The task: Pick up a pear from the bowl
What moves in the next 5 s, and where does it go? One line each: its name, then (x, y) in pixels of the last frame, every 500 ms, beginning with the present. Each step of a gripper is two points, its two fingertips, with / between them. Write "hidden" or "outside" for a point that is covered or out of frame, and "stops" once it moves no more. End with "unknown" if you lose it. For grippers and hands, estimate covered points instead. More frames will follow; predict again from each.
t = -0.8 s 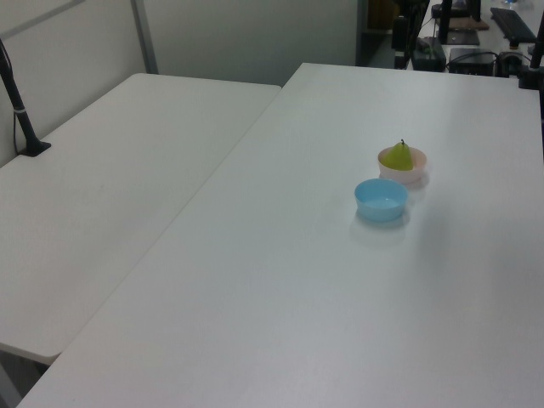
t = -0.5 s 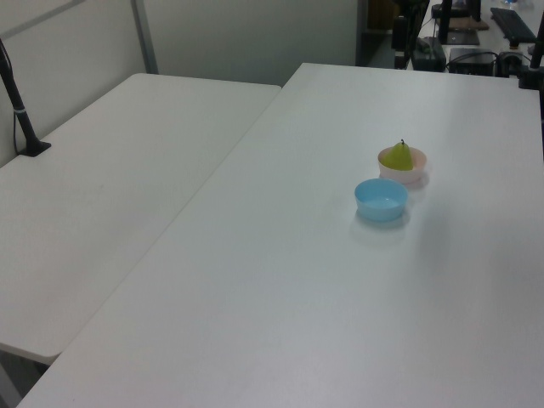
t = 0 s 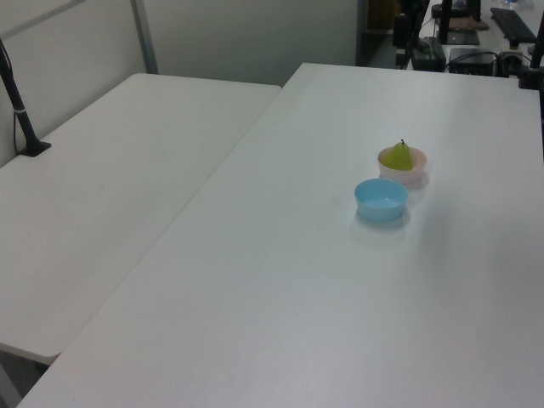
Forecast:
green pear: (398, 159) (398, 159) (398, 159) (398, 159) (398, 159) (397, 159) (400, 152) (410, 123) (420, 99) (416, 119) (414, 127)
gripper: (413, 48)/(402, 64) (415, 51)/(414, 66) (410, 90)/(411, 107) (404, 120)/(406, 139) (402, 139)/(404, 157) (400, 154)/(403, 169) (401, 153)/(403, 166) (410, 116)/(412, 128) (426, 90)/(427, 101) (421, 113)/(421, 124) (417, 112)/(417, 128)

